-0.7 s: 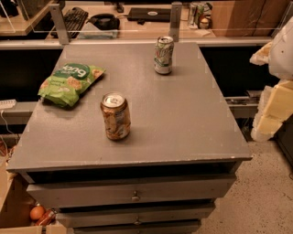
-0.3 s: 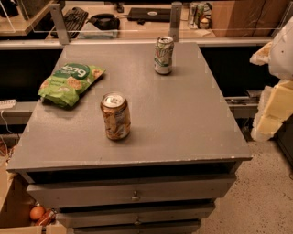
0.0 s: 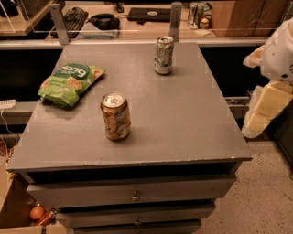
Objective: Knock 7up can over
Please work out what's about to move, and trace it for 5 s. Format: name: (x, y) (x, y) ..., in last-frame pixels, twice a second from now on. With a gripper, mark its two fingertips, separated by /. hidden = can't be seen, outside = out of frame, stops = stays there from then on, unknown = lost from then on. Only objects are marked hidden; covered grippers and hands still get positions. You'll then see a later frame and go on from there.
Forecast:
silver and green 7up can: (164, 55) (164, 55) (164, 55) (164, 55) (164, 55) (164, 55) (159, 57) (154, 64) (153, 82) (151, 93) (150, 93)
robot gripper: (249, 134)/(245, 63) (219, 114)/(224, 55) (200, 99)/(211, 49) (185, 87)/(201, 44) (170, 75)/(190, 39) (164, 74)/(182, 42) (153, 70)/(167, 42) (141, 67)/(152, 41) (133, 65)/(142, 40) (132, 63)/(140, 37) (146, 62)/(155, 33)

